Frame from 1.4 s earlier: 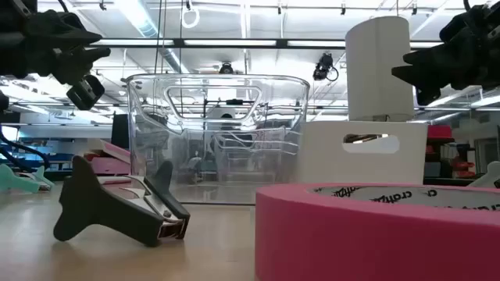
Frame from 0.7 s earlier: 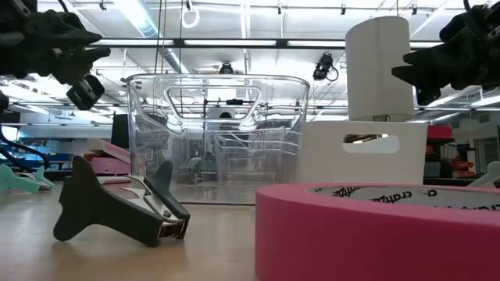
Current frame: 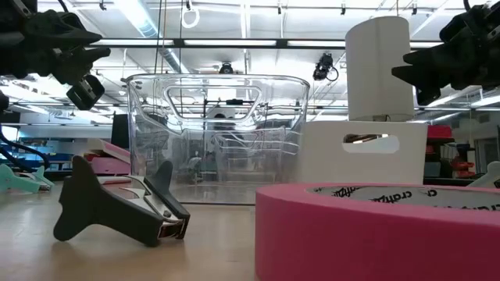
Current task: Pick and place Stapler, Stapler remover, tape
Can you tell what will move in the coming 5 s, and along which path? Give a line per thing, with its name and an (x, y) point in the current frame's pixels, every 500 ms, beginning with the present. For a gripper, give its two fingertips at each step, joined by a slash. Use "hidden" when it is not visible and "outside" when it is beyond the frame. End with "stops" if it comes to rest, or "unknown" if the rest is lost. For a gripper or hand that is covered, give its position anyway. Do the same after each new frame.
grey staple remover: (489, 180) (489, 180) (489, 180) (489, 180) (489, 180) (489, 180) (489, 180) (489, 180) (489, 180) (483, 177) (467, 160)
robot's left gripper: (106, 47)/(99, 36) (106, 47)/(99, 36) (106, 47)/(99, 36) (110, 49)/(103, 38) (128, 63)/(125, 54) stops
robot's right gripper: (403, 60)/(392, 72) (403, 60)/(392, 72) (403, 60)/(392, 72) (391, 43)/(386, 56) (406, 59)/(401, 73) (466, 79)/(467, 91) outside (488, 142)/(492, 153) outside outside (489, 179)/(490, 183)

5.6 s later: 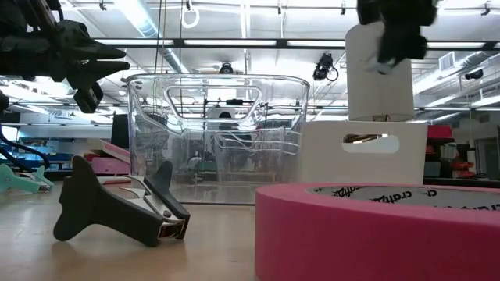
grey staple remover: (380, 60) (343, 79) (342, 94) hidden hidden hidden hidden hidden hidden hidden hidden
robot's right gripper: (379, 64)/(380, 71) (346, 99)/(346, 105) (349, 100)/(349, 107) (338, 93)/(339, 113) (446, 99)/(442, 117) outside outside outside outside outside outside

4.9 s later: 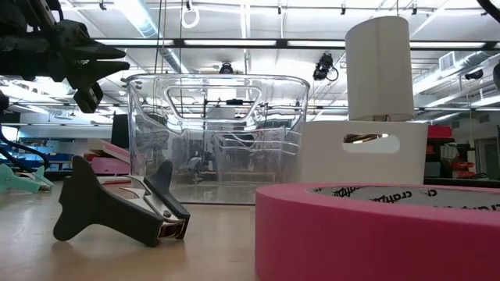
green tape roll: hidden hidden hidden hidden hidden hidden hidden hidden hidden (398, 48) (299, 66)
robot's right gripper: outside outside outside outside outside outside outside outside outside (390, 71)/(391, 74) (302, 76)/(304, 77)

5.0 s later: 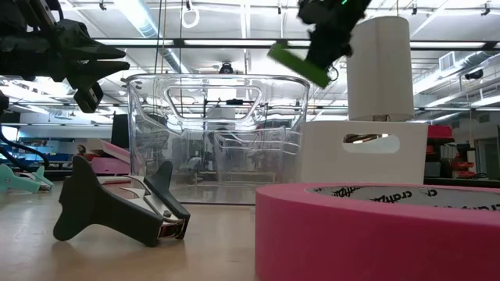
green tape roll: (299, 66) (277, 116) (274, 133) (271, 153) (271, 174) (271, 179) stops
robot's right gripper: (302, 76)/(304, 77) (287, 122)/(289, 122) (285, 131)/(287, 131) (281, 130)/(290, 130) (273, 126)/(283, 127) (264, 107)/(270, 114) (319, 50)/(319, 72) outside/(463, 6) outside outside outside

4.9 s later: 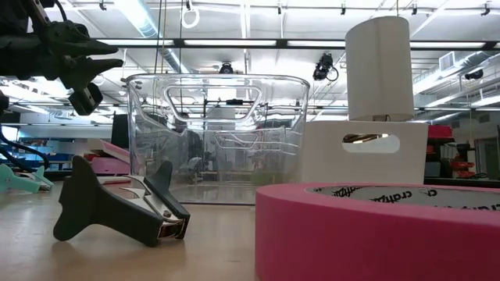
white staple remover: hidden hidden hidden hidden hidden hidden (340, 80) (346, 86) (355, 97) (365, 108) hidden
robot's right gripper: outside outside outside outside outside outside (356, 81)/(355, 82) (321, 94)/(323, 94) (343, 119)/(345, 121) (352, 109)/(355, 113) (339, 98)/(349, 113)

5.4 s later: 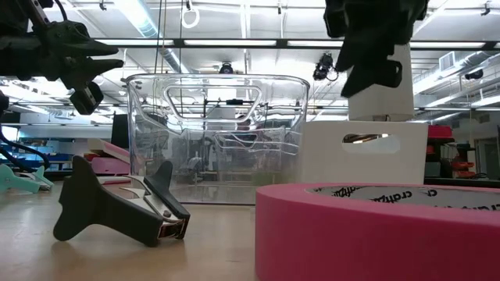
pink tape roll: (414, 239) (414, 239) (414, 239) (414, 239) (414, 239) (414, 239) (414, 239) (414, 239) (414, 239) (418, 231) (426, 219)
robot's right gripper: (340, 74)/(345, 96) outside outside outside outside/(466, 129) outside outside (492, 137)/(464, 151) (437, 197)/(429, 194) (411, 197)/(408, 194) (433, 242)/(430, 238)

